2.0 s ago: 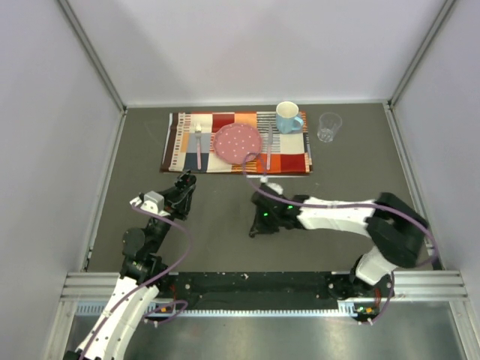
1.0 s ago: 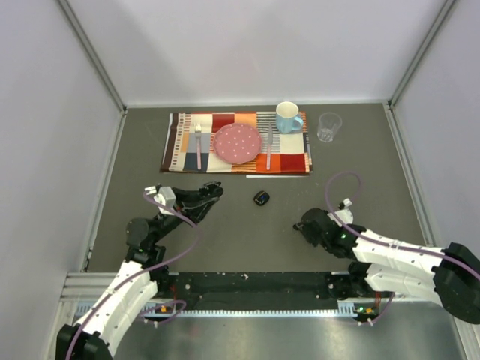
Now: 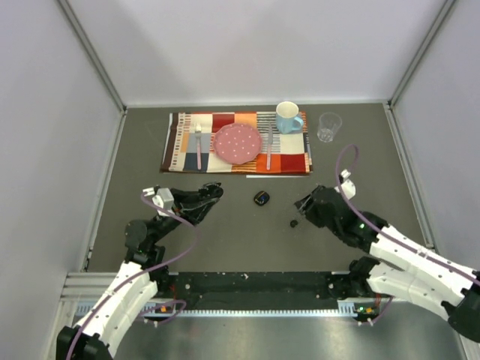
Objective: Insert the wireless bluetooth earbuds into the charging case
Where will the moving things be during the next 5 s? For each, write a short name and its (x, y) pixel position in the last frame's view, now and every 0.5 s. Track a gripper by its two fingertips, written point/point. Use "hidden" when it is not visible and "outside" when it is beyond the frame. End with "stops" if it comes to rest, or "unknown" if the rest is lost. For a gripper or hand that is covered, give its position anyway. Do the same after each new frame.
robot's right gripper: (297, 204)/(304, 210) (288, 216)/(293, 218) (288, 219)/(292, 221) (289, 218)/(293, 220) (290, 219)/(294, 220) (293, 220)/(296, 222) (295, 221)/(298, 223) (297, 224)/(299, 225) (298, 225)/(299, 226) (301, 229)/(302, 230) (298, 221)/(298, 221)

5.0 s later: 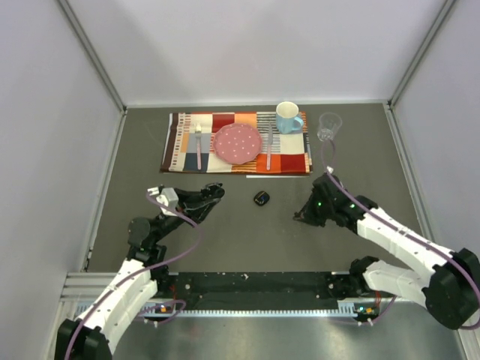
black oval charging case: (214, 190) (214, 188) (213, 183) (219, 181) (220, 178) (221, 179) (223, 180) (225, 181) stops
small black earbud: (295, 215) (284, 190) (267, 188) (251, 180) (238, 181) (229, 184) hidden hidden hidden hidden hidden
robot's left gripper: (215, 191)/(219, 196) (215, 188)/(219, 193) (215, 182)/(219, 188) (222, 180)/(226, 186) (221, 175)/(225, 181) (223, 177)/(228, 183) (226, 179)/(230, 185) (227, 179)/(231, 185) stops
robot's right gripper: (297, 217)/(297, 217) (285, 194)/(285, 194) (268, 192)/(268, 192) (250, 184)/(250, 184) (239, 185)/(239, 185) (229, 186)/(229, 186) (224, 188)/(224, 188) (222, 189)/(222, 189) (222, 189)/(222, 189) (224, 189)/(224, 189) (224, 186)/(225, 191)

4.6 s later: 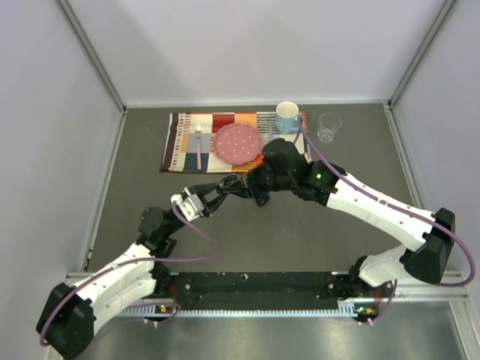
robot's right gripper: (224, 189)/(224, 189) (224, 185)/(226, 190) (230, 183)/(230, 183) (229, 184)/(229, 184) (229, 187)/(229, 187) (229, 187)/(229, 187) (228, 186)/(228, 186) (226, 187)/(226, 187) (221, 187)/(223, 190) (234, 172)/(236, 176) (264, 156)/(269, 158)

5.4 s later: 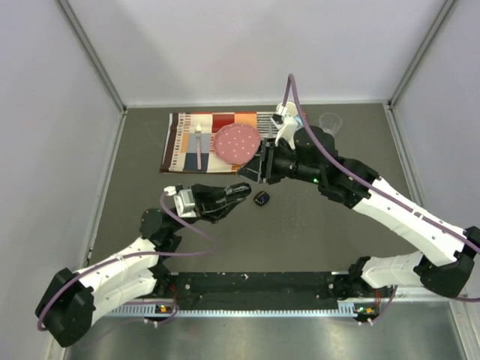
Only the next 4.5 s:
black oval charging case: (238, 191) (241, 196) (246, 193) (253, 196) (260, 200) (259, 215) (258, 218) stops
robot's left gripper: (242, 189)/(244, 196) (246, 191)/(249, 198) (249, 189)/(252, 194) (249, 199)/(252, 202) (262, 203)/(266, 203) (260, 218)/(264, 218) (260, 221)/(265, 220) (252, 219)/(269, 217) (230, 207)/(251, 208) (195, 176)/(218, 178)
robot's right gripper: (238, 171)/(245, 170) (246, 187)/(249, 185) (284, 186)/(298, 187) (285, 190)/(303, 197) (285, 195)/(302, 203) (284, 198)/(302, 206) (284, 199)/(302, 207) (284, 199)/(302, 208) (289, 199)/(309, 205) (314, 184)/(338, 192)

